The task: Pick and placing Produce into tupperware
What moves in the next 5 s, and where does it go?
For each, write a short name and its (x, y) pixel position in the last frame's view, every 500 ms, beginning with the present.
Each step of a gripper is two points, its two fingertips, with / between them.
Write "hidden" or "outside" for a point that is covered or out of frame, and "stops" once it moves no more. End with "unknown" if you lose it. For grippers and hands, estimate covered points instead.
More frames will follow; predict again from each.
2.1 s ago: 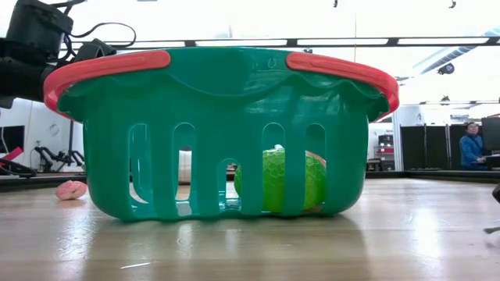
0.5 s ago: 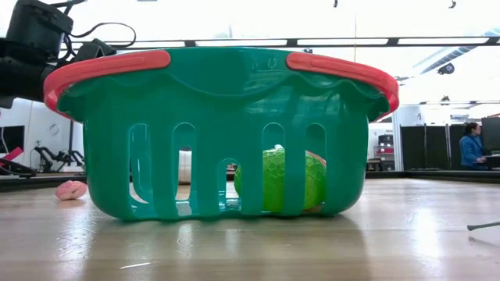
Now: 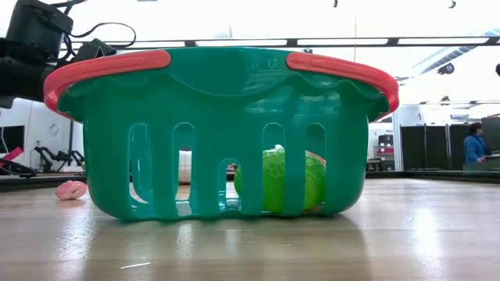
robot's right gripper: outside outside outside outside outside (311, 16)/(307, 25) (264, 43)/(264, 49) (239, 44)/(240, 50) (225, 50)/(228, 57) (223, 51)/(226, 59) (235, 68)/(238, 77)

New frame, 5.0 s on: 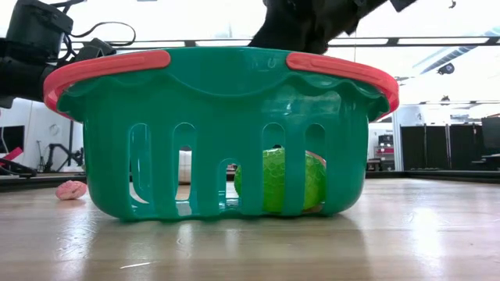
dark cherry with stem: hidden hidden hidden (186, 129) (185, 129) (185, 132) (198, 158) (210, 184) (218, 189) stops
robot's right gripper: (235, 68)/(238, 77) (222, 60)/(225, 69) (189, 108)/(194, 112) (182, 123)/(187, 126) (179, 123)/(184, 126) (176, 121)/(184, 125) (179, 108)/(186, 113) outside outside outside outside

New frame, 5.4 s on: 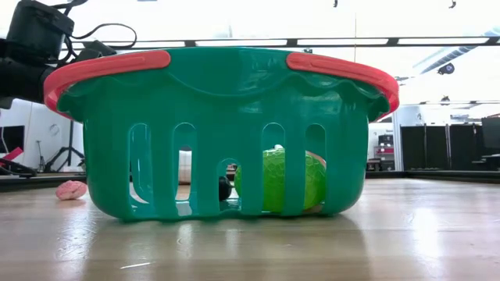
robot's left gripper: (159, 110)/(158, 102) (159, 110)/(158, 102) (159, 110)/(158, 102) (159, 110)/(158, 102) (159, 108)/(159, 100) (159, 108)/(159, 100) (160, 103)/(159, 97) (161, 102)/(159, 97) (174, 90)/(165, 84) (168, 76)/(152, 77) (164, 114)/(142, 122)
robot's right gripper: outside (291, 49)/(289, 53) (332, 13)/(330, 16) (392, 25)/(388, 29) (389, 52)/(387, 55) (386, 74)/(383, 78) (402, 67)/(397, 71) stops

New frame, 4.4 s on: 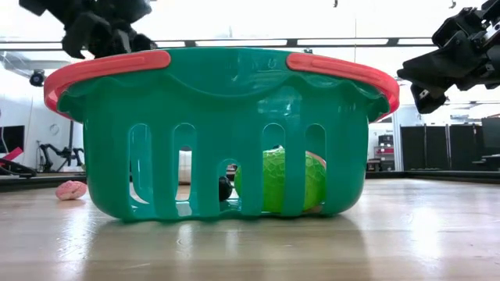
robot's left gripper: (170, 81)/(156, 80) (163, 104)/(143, 111) (168, 146)/(144, 155) (178, 167)/(153, 177) (176, 178)/(149, 189) (171, 179)/(154, 185) (175, 173)/(159, 180) (178, 137)/(167, 144) (168, 95)/(162, 98) (143, 68)/(138, 64) (120, 58)/(113, 50)
robot's right gripper: (402, 68)/(398, 73) (402, 68)/(398, 73) (402, 73)/(398, 78) (402, 83)/(398, 88) (403, 85)/(399, 90) stops

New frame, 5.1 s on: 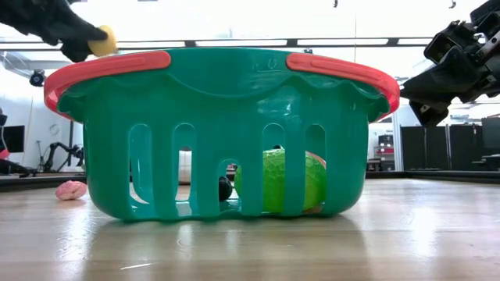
yellow lemon: (102, 41) (95, 34) (110, 13) (130, 5) (152, 20) (170, 33) (182, 34) (185, 49) hidden hidden hidden
robot's left gripper: (118, 52)/(111, 42) (113, 43)/(105, 33) (131, 26)/(123, 14) (152, 18)/(143, 4) (169, 20)/(159, 6) (186, 36)/(174, 22) (199, 35)/(184, 19) (207, 49)/(189, 31) (206, 74)/(186, 56) (202, 95)/(182, 77) (200, 91)/(180, 72)

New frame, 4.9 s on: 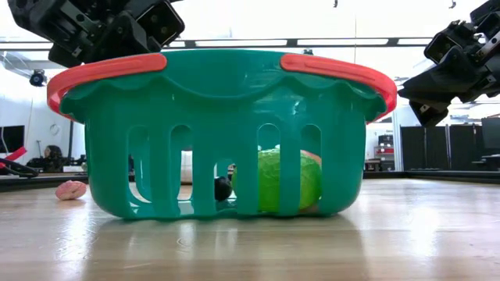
yellow lemon: hidden (180, 147) (174, 163) (168, 179) (171, 182) (173, 182) (168, 182) stops
robot's left gripper: (200, 91)/(180, 72) (202, 90)/(175, 66) (202, 91)/(174, 66) (201, 71)/(170, 43) (176, 51)/(154, 27) (145, 94)/(140, 74) (96, 161)/(99, 154) (72, 192)/(71, 191) (71, 191)/(70, 190) (72, 192)/(70, 192) (83, 173)/(79, 172)

